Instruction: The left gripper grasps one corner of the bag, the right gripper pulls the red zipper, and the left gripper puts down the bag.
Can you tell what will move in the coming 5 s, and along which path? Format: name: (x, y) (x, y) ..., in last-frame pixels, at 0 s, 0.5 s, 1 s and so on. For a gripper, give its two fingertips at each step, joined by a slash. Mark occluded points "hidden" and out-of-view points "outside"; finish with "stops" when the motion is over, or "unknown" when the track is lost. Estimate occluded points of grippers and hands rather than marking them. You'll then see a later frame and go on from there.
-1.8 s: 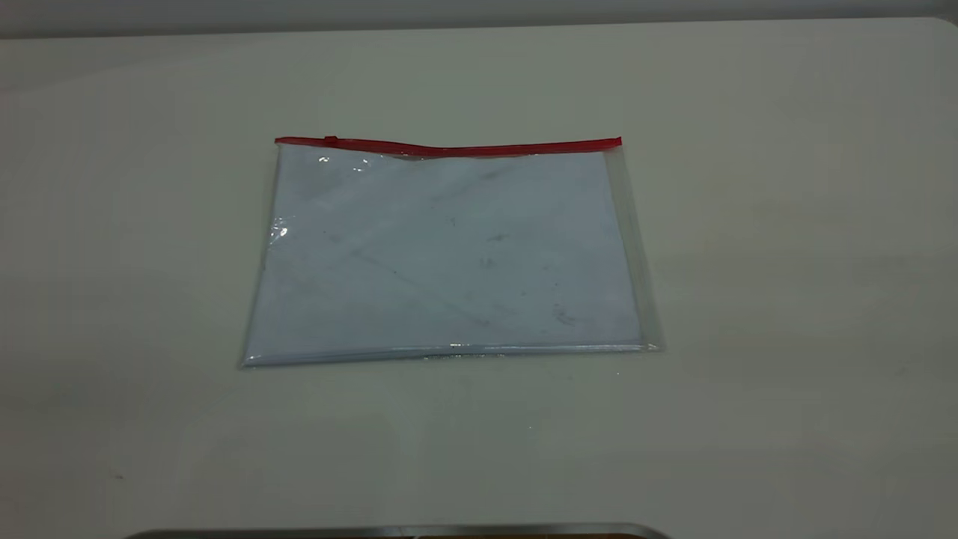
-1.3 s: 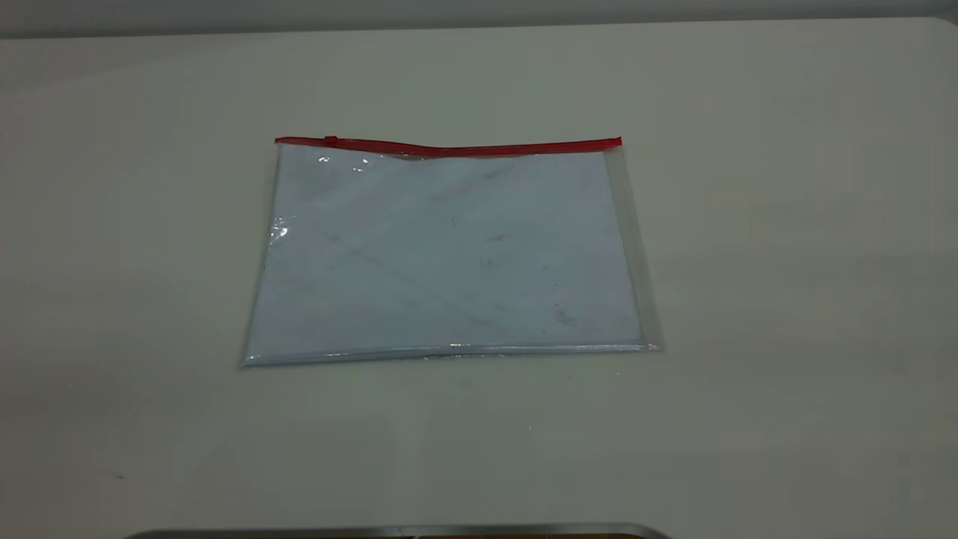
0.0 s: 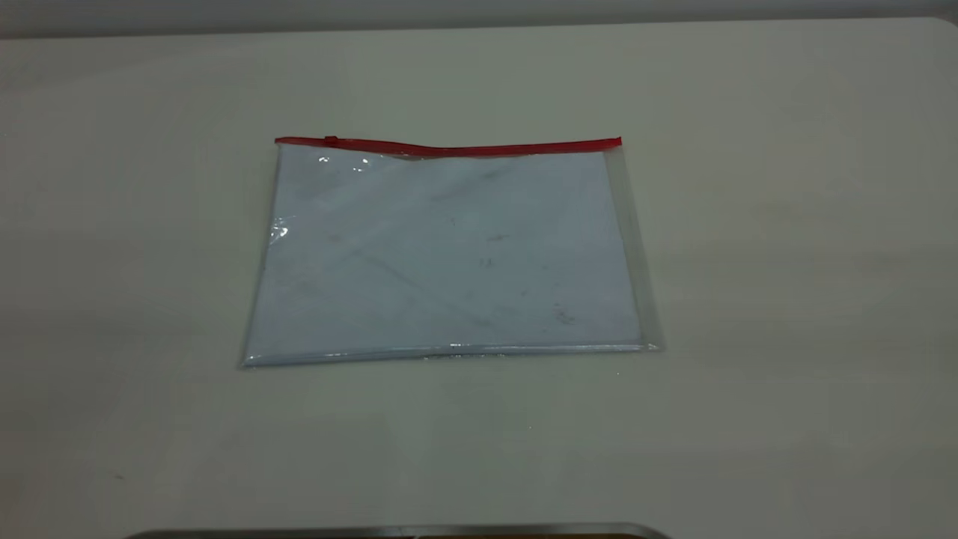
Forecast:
clear bag with red zipper: (451, 252) (451, 252) (451, 252) (451, 252) (451, 252) (464, 242) (480, 231) (484, 228) (465, 240) stops
red zipper slider: (331, 141) (331, 141) (331, 141) (331, 141) (331, 141) (352, 116) (377, 87) (393, 68) (386, 76) stops
robot's left gripper: outside outside (34, 25)/outside (179, 107)/(221, 87) (264, 177)/(300, 164) (293, 192)/(327, 181) (342, 153)/(345, 153) (367, 110)/(367, 112) (354, 119)/(354, 122) stops
robot's right gripper: outside outside outside outside outside outside (645, 15)/(670, 14) (492, 11)/(507, 7) (427, 66)/(441, 54) (384, 82)/(405, 67) (381, 82)/(395, 73)

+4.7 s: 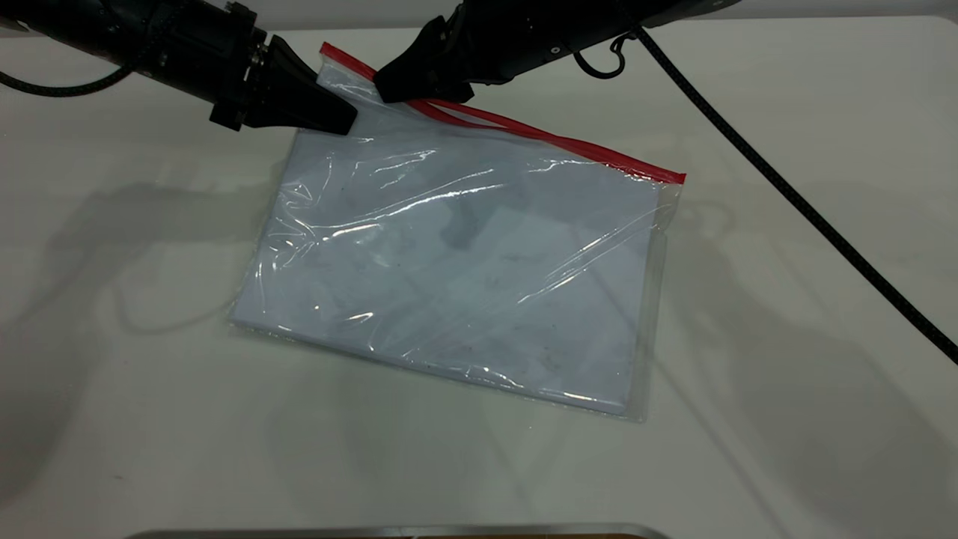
clear bag with red zipper: (461, 243) (460, 241) (460, 239) (431, 222) (394, 201) (391, 173) (398, 172) (439, 179) (458, 215) (477, 250) (477, 252)
red zipper slider: (385, 81) (385, 81) (387, 76) (412, 74) (443, 72) (557, 116) (625, 140) (646, 95) (652, 128) (657, 160) (657, 162)
robot's left gripper: (354, 120)/(354, 123) (354, 118)/(354, 121) (355, 116)/(355, 118) (338, 68)/(338, 70) (323, 36)/(323, 38) (311, 16)/(312, 17) (311, 14)/(312, 15) (351, 55)/(352, 56) (370, 99)/(379, 93) outside outside
robot's right gripper: (379, 85)/(401, 71) (382, 80)/(388, 76) (383, 77)/(385, 75) (405, 56)/(407, 55) (450, 78)/(451, 76) (561, 118)/(563, 117) (625, 151)/(626, 149) (616, 6)/(621, 2) outside outside outside

